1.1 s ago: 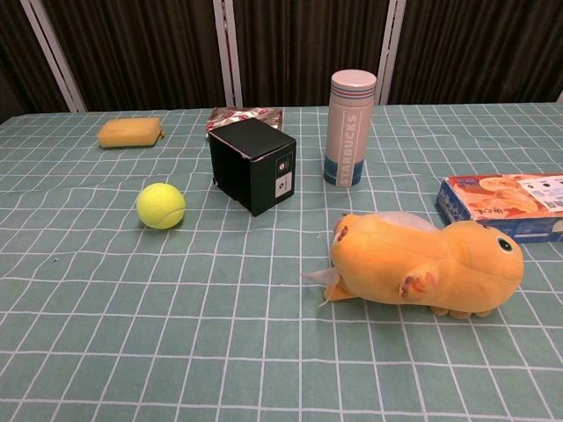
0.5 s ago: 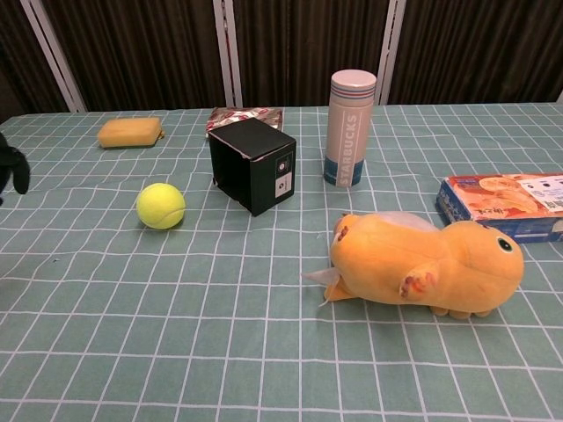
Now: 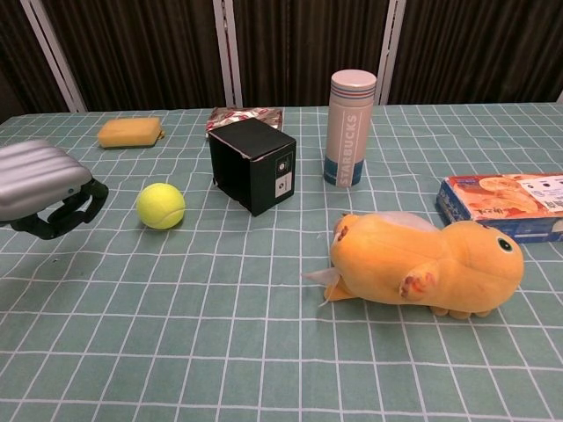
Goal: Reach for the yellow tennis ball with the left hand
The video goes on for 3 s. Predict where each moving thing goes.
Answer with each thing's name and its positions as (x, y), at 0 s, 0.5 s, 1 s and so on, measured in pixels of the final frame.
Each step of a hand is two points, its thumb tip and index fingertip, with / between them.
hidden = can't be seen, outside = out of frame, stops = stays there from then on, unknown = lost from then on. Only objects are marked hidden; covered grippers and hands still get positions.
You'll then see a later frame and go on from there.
yellow tennis ball: (160, 206) (171, 202) (196, 190) (221, 180) (249, 173) (274, 165) (274, 165)
black cardboard box: (252, 164) (252, 164) (252, 164) (254, 164) (257, 164) (276, 159) (276, 159)
left robot hand: (86, 216)/(90, 218) (125, 231)/(126, 232) (160, 226)/(159, 226) (190, 217)/(189, 214) (214, 209)/(221, 200) (216, 210)/(259, 169) (192, 223)/(245, 161)

